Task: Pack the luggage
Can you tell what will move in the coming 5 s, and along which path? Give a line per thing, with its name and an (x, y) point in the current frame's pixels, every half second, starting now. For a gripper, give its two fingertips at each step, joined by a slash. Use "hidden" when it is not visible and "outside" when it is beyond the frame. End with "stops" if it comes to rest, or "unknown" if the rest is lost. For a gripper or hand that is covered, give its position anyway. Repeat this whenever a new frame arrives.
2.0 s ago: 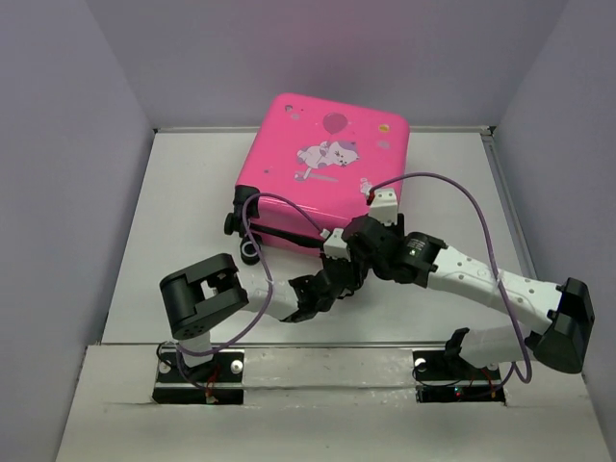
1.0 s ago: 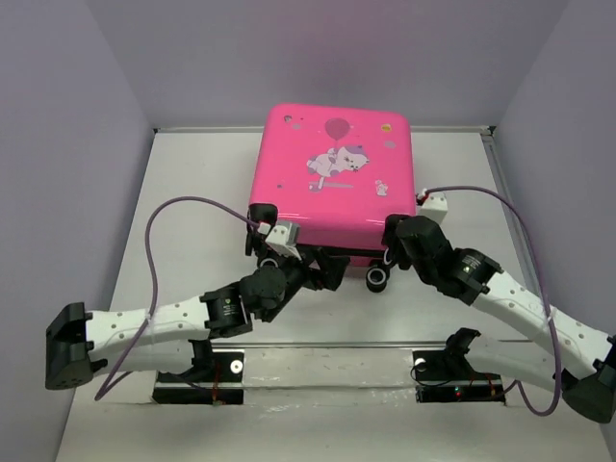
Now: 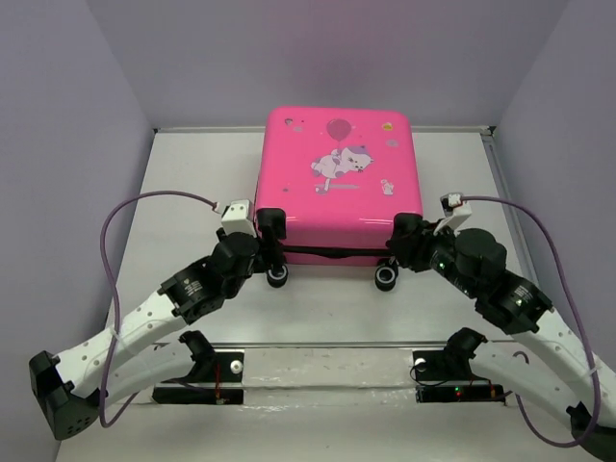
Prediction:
pink hard-shell suitcase: (339, 189) (342, 188) (341, 187) (338, 185) (339, 184) (337, 183) (340, 182) (348, 180) (349, 180) (348, 181) (339, 182)
robot's left gripper: (255, 246)/(282, 245) (266, 243)/(285, 242) (264, 238)/(282, 236) (260, 233)/(277, 231) (262, 232)/(278, 230) (264, 234)/(280, 231) (264, 234)/(280, 231) (273, 227)/(289, 223) (284, 233)/(299, 229) (280, 231)/(296, 228) (271, 236)/(288, 234)
robot's right gripper: (385, 242)/(392, 241) (347, 273)/(358, 269) (368, 278)/(379, 278) (393, 260)/(403, 262) (383, 250)/(392, 250) (385, 247)/(390, 248) (389, 247)/(389, 247) (323, 265)/(323, 265) (349, 266)/(349, 266) (386, 263)/(397, 266) (388, 244)/(399, 247)

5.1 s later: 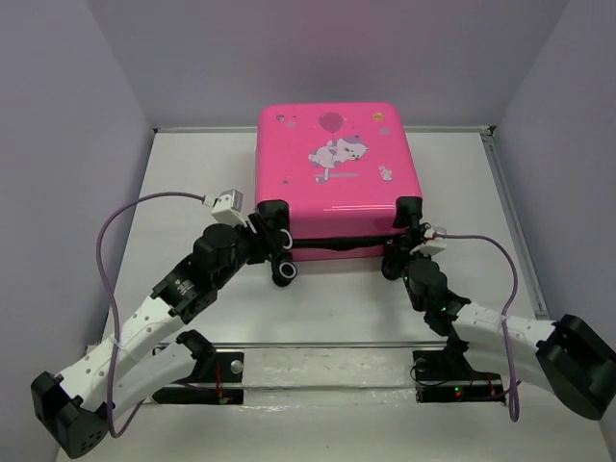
robot's left gripper: (269, 236)/(286, 234) (268, 237)/(284, 235) (272, 240)/(288, 237) (280, 241)/(295, 238) (288, 241)/(302, 237) (282, 241)/(305, 238) (279, 223)/(301, 222) (264, 228)/(286, 226) (273, 250)/(273, 250) (282, 252)/(282, 252) (280, 253)/(282, 253)
robot's right gripper: (386, 244)/(397, 245) (380, 243)/(389, 243) (379, 242)/(379, 242) (329, 257)/(329, 257) (240, 286)/(240, 286) (282, 286)/(303, 273) (282, 248)/(310, 238) (273, 251)/(299, 242) (277, 247)/(303, 241) (277, 246)/(302, 240) (280, 241)/(297, 236)

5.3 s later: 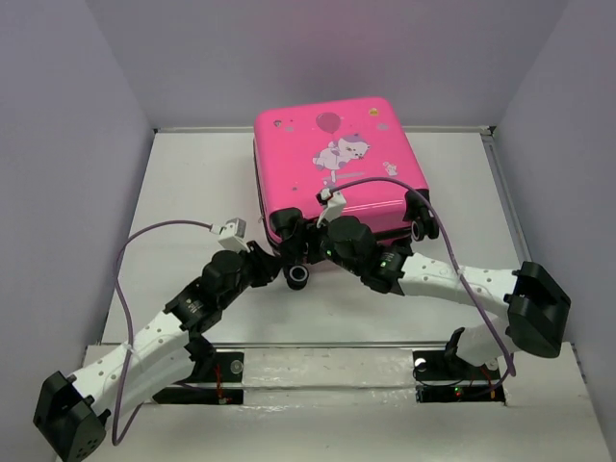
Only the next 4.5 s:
robot's left gripper: (278, 261)/(282, 260) (285, 275)/(298, 275) (277, 260)/(291, 260) (280, 251)/(292, 250) (282, 246)/(293, 245) (287, 243)/(287, 243) (272, 245)/(272, 245) (239, 229)/(239, 229) (219, 201)/(244, 191) (209, 202)/(238, 200)
robot's right gripper: (282, 241)/(299, 235) (283, 241)/(301, 234) (283, 242)/(301, 235) (283, 242)/(300, 235) (281, 242)/(297, 235) (280, 240)/(296, 234) (298, 247)/(313, 240) (308, 258)/(323, 250) (279, 263)/(295, 254) (372, 235)/(397, 217)

